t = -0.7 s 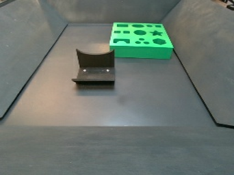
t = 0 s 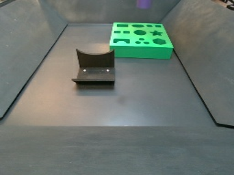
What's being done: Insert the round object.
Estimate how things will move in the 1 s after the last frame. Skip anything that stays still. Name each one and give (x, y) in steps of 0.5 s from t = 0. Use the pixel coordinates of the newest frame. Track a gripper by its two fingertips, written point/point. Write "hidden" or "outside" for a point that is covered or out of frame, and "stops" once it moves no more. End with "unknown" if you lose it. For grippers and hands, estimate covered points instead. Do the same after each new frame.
purple cylinder: (145, 0) (141, 8) (144, 18)
robot gripper: outside (133, 5)/(149, 5) (136, 16)/(152, 15)

